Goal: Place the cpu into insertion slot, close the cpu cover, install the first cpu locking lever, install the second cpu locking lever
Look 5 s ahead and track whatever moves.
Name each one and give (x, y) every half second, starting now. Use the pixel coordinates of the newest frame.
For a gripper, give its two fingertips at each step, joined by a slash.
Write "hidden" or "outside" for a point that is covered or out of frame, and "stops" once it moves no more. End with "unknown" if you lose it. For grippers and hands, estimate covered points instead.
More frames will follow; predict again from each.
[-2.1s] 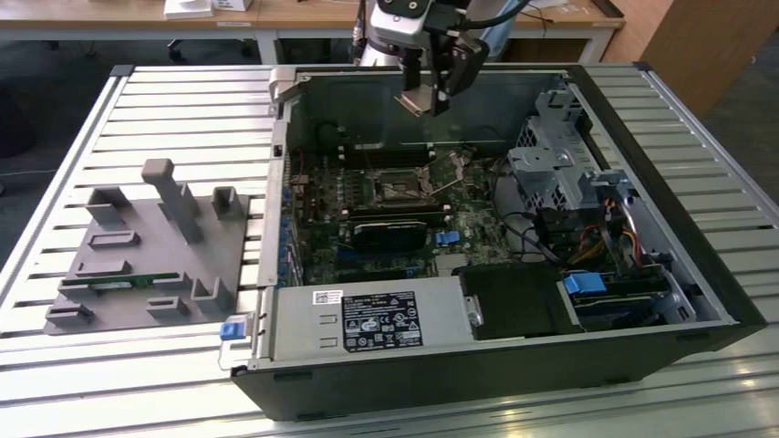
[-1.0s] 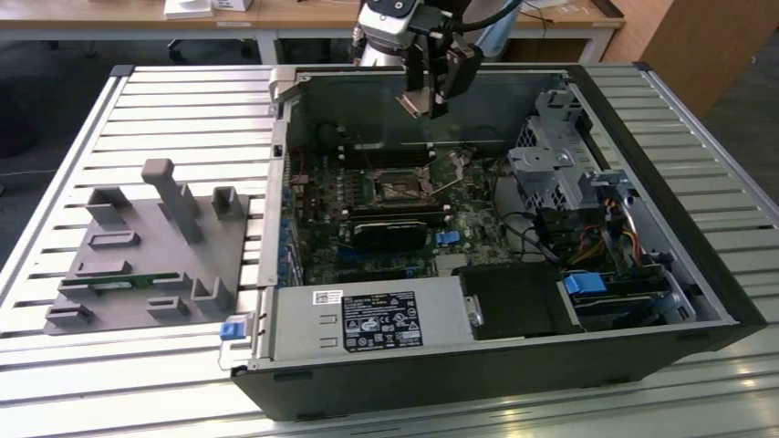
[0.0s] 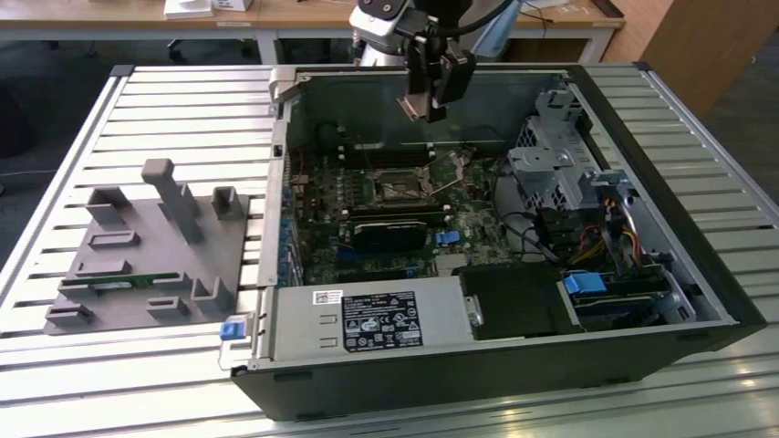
silver CPU chip: (420, 106) (420, 109) (420, 112) (419, 115) (419, 118) (418, 121) (418, 124) (417, 127) stops
gripper: (433, 130)/(417, 107) (432, 134)/(418, 110) (431, 137)/(420, 113) (429, 140)/(421, 116) (428, 143)/(421, 119) (427, 146)/(421, 122) (426, 149)/(419, 126) (426, 152)/(418, 128) stops

